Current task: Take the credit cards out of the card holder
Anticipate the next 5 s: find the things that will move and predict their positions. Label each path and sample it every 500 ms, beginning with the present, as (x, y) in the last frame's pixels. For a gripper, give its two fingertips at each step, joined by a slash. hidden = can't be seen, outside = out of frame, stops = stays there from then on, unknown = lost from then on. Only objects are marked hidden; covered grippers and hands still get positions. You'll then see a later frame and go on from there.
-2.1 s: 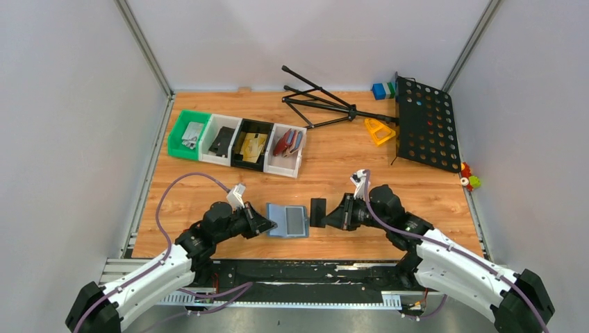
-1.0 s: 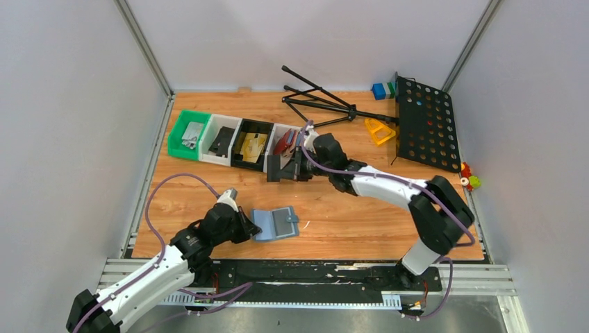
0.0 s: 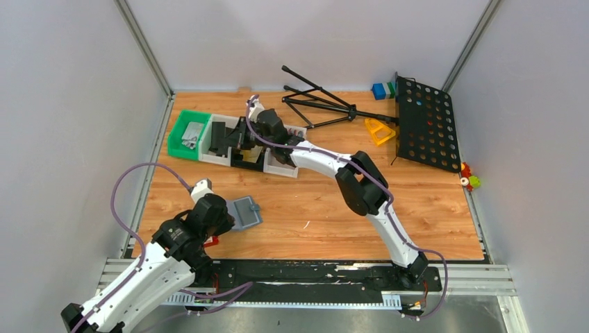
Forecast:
blue card holder: (242, 213) (247, 216) (258, 215) (271, 212) (281, 211) (289, 209) (293, 206) (298, 204) stops
robot's left gripper: (232, 219)/(232, 219) (237, 221)/(237, 221) (244, 220)/(244, 220) (259, 217)/(259, 217) (269, 214)/(269, 214) (275, 213)/(275, 213) (279, 210)/(279, 210) (283, 209)/(283, 209) stops
robot's right gripper: (225, 140)/(225, 140) (226, 143)/(228, 144) (235, 148)/(245, 147) (277, 175)/(288, 171) (303, 197)/(325, 189) (313, 202)/(333, 196) (315, 219)/(328, 213) (314, 218)/(324, 215) (327, 210)/(335, 210) (330, 212)/(344, 213) (316, 213)/(334, 209)

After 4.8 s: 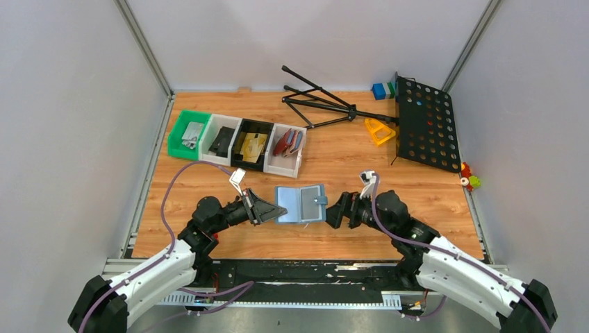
robot's right gripper: (319, 214)/(336, 210) (327, 208)/(347, 205) (331, 214)/(348, 210) (324, 215)/(334, 213) (332, 211)/(341, 210) (326, 214)/(336, 211) (324, 214)/(330, 213) (324, 213)/(325, 213) (322, 211)/(323, 211) stops

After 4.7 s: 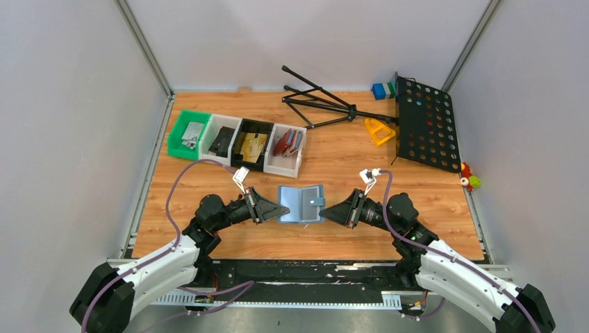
robot's left gripper: (289, 209)/(289, 209) (289, 210)/(289, 210) (290, 212)/(290, 212) (290, 214)/(290, 214) (291, 215)/(291, 215) (292, 214)/(292, 214) (293, 212)/(293, 212) (294, 212)/(294, 212) (293, 212)/(293, 212) (291, 212)/(292, 212) (297, 216)/(302, 216)
robot's right gripper: (320, 212)/(320, 212) (319, 213)/(320, 213) (315, 217)/(318, 217) (314, 215)/(317, 215) (316, 219)/(322, 218) (325, 227)/(332, 228) (323, 217)/(325, 217) stops

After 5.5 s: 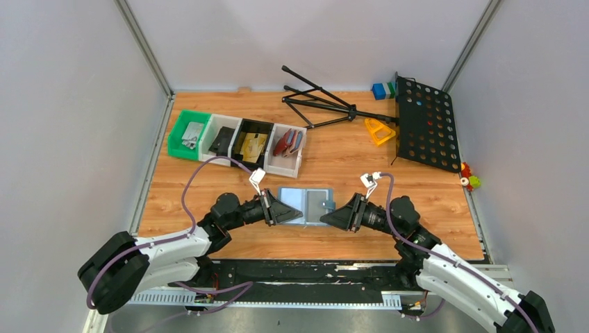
blue card holder: (306, 207) (304, 206) (305, 206) (303, 205) (303, 205) (304, 206) (306, 208) (307, 211) (310, 213) (314, 218) (316, 221)
robot's left gripper: (302, 212)/(302, 212) (301, 212)/(301, 212) (301, 212)/(301, 212) (300, 212)/(300, 212) (300, 212)/(300, 212) (302, 213)/(302, 213) (307, 216)/(307, 216) (305, 219)/(305, 219) (306, 220)/(306, 220) (304, 219)/(308, 220) (311, 225)/(316, 226)

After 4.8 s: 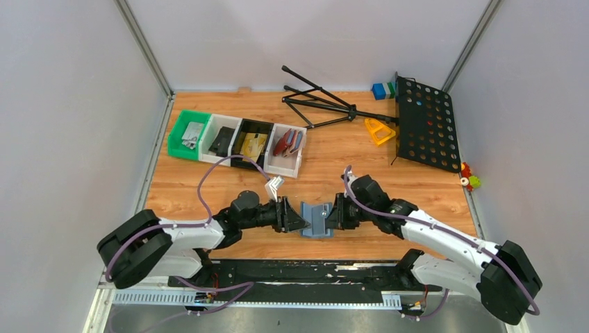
blue card holder: (317, 220) (315, 222) (311, 224) (310, 223) (309, 222) (303, 221) (294, 222) (298, 227) (300, 228) stops
robot's left gripper: (306, 224)/(311, 225) (311, 227)/(317, 227) (306, 227)/(316, 227) (300, 227)/(311, 227) (306, 227)/(310, 227) (298, 231)/(308, 230) (296, 231)/(299, 230) (290, 227)/(292, 227) stops
robot's right gripper: (323, 226)/(325, 226) (317, 227)/(319, 227) (317, 227)/(319, 227) (316, 227)/(319, 227) (322, 224)/(324, 224) (309, 221)/(312, 221) (301, 224)/(303, 224) (305, 229)/(307, 229) (308, 235)/(309, 235) (310, 234)/(312, 233) (315, 232)/(323, 231)

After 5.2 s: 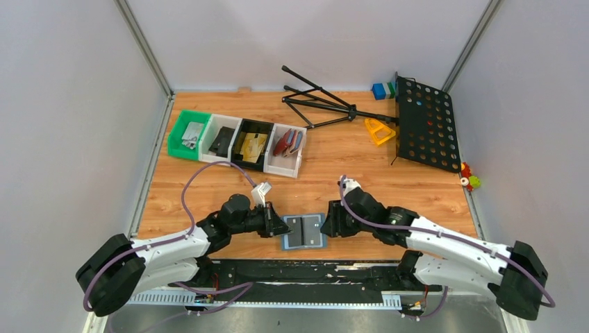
blue card holder: (304, 232) (307, 230) (311, 227) (316, 225) (315, 222) (314, 219) (295, 210) (275, 212) (262, 222) (260, 220) (260, 217)
black credit card: (294, 232) (296, 229) (301, 227) (305, 224) (310, 221) (316, 219) (317, 202) (295, 174) (245, 147) (218, 135) (220, 142)
robot's left gripper: (293, 230)/(293, 230) (295, 227)/(295, 227) (300, 225)/(300, 225) (304, 222)/(304, 222) (306, 220)/(306, 220) (301, 216)/(301, 216) (286, 206)/(286, 206) (265, 215)/(265, 215) (249, 223)/(249, 223) stops
robot's right gripper: (322, 230)/(331, 229) (312, 225)/(319, 220) (313, 235)/(319, 231) (313, 230)/(316, 228) (314, 229)/(314, 229) (320, 223)/(320, 223) (328, 211)/(328, 211) (307, 180)/(307, 180) (251, 150)/(251, 150) (224, 136)/(224, 136) (218, 132)/(224, 132)

